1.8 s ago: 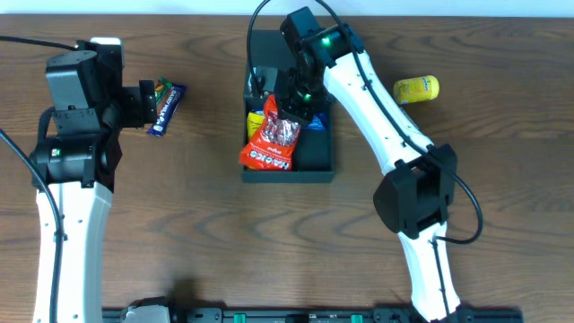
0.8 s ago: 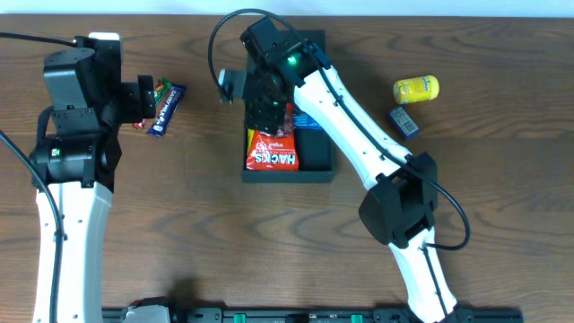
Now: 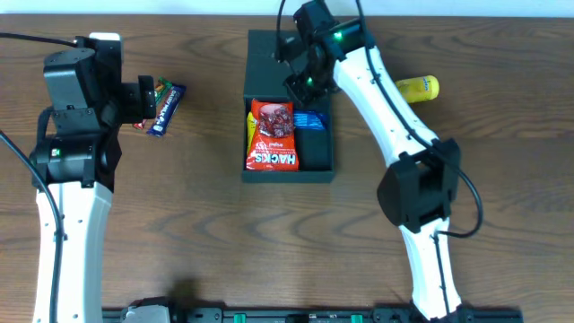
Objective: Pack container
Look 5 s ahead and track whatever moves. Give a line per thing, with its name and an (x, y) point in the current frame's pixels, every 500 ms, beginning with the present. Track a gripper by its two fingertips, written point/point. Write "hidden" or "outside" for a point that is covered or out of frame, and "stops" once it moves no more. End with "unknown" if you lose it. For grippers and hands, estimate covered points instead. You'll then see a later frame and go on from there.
robot's left gripper: (84, 75)/(141, 81) (87, 74)/(143, 81) (89, 74)/(145, 81) (171, 102)/(172, 102) (211, 121)/(211, 121) (232, 122)/(232, 122) (231, 130)/(232, 130) (237, 133)/(237, 133) (247, 136)/(247, 136) stops
robot's right gripper: (295, 101)/(295, 101) (280, 127)/(280, 127) (275, 128)/(275, 128) (270, 121)/(270, 121) (267, 121)/(267, 121) (265, 129)/(265, 129) (260, 130)/(260, 130) (257, 129)/(257, 129) (256, 136)/(256, 136) (277, 107)/(277, 107) (306, 137)/(306, 137)

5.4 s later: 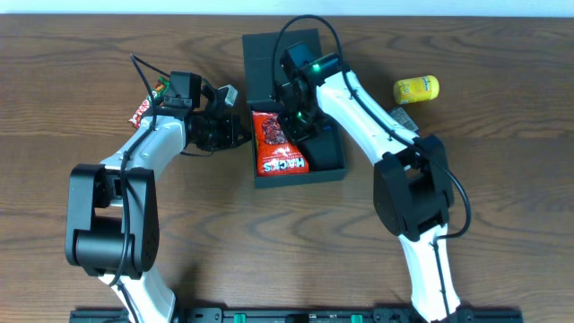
yellow candy bottle: (416, 89) (416, 89) (416, 89) (416, 89) (416, 89) (415, 88) (414, 87) (412, 87) (402, 80) (377, 76) (346, 111)
robot's right gripper: (293, 141)/(293, 141) (303, 113)/(303, 113) (426, 59)/(428, 61) (415, 49)/(437, 83) (409, 52)/(429, 88) (402, 67)/(420, 98) (406, 72)/(422, 100) (409, 78)/(420, 96) (408, 58)/(425, 72) (346, 74)/(368, 77) (330, 112)/(353, 109)

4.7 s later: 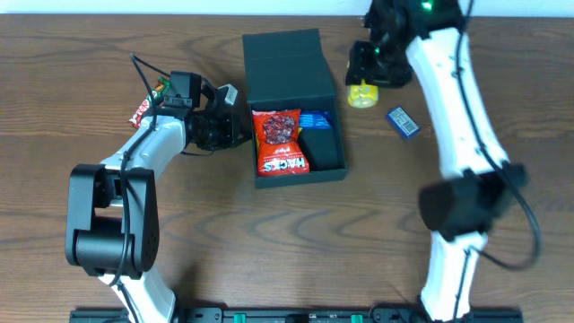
yellow candy bottle: (363, 86) (340, 121) (326, 141) (321, 144) (320, 147) (320, 148) stops
robot's right gripper: (350, 82)/(373, 84) (310, 134)/(331, 127) (312, 144)/(333, 139) (309, 144)/(329, 139) (305, 144)/(333, 140) (325, 143)/(325, 143) (334, 140)/(334, 140) (327, 142)/(327, 142) (320, 139)/(320, 139) (356, 67)/(400, 65) (401, 105)/(427, 127)

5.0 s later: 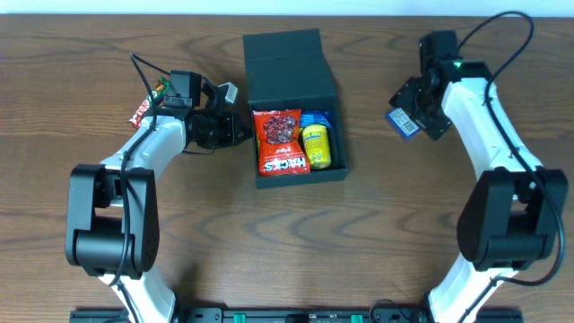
small blue box: (404, 122) (404, 122) (403, 122) (403, 122) (403, 122) (403, 122) (403, 122) (391, 103) (375, 77) (320, 113) (317, 143)
robot's right gripper: (400, 106)/(425, 128) (392, 113)/(412, 136) (394, 107)/(413, 131) (389, 111)/(412, 139) (389, 108)/(411, 136) (391, 108)/(414, 136) (391, 112)/(412, 136) (391, 112)/(411, 134) (372, 70)/(402, 74) (312, 126)/(334, 104) (318, 156)/(336, 133)

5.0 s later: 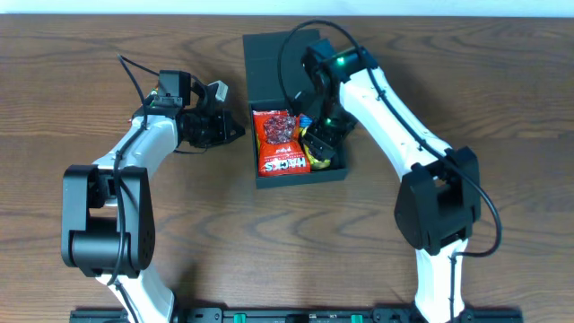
small blue box: (317, 145) (315, 141) (318, 138) (321, 136) (327, 135) (332, 138) hidden hidden hidden (331, 150) (331, 150)
robot's right gripper: (318, 158)/(336, 135) (316, 146)/(329, 119) (318, 139)/(328, 111) (318, 139)/(327, 112) (328, 132)/(338, 103) (329, 145)/(337, 114) (334, 151)/(338, 117) (341, 153)/(344, 119) (338, 157)/(342, 114) (327, 120)/(354, 86) (339, 90)/(374, 90)

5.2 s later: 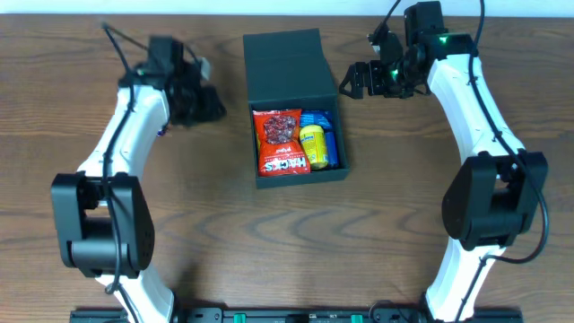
dark blue chocolate bar: (166, 110) (166, 110) (166, 110) (166, 110) (172, 105) (181, 97) (191, 89) (258, 101) (328, 126) (333, 138) (331, 142)
robot's left gripper: (202, 107)/(218, 106) (136, 86)/(162, 92) (147, 96)/(170, 103) (154, 93)/(175, 100) (161, 98)/(180, 105) (168, 103)/(176, 105) (170, 94)/(176, 94) (263, 80)/(268, 80) (336, 113)/(340, 113) (332, 123)/(337, 122) (313, 118)/(340, 116)
robot's right gripper: (341, 89)/(375, 88) (340, 89)/(374, 85) (340, 89)/(374, 85) (340, 89)/(374, 85) (340, 89)/(374, 85) (340, 89)/(374, 85) (377, 81)/(411, 85) (426, 82)/(458, 97) (432, 82)/(464, 99) stops

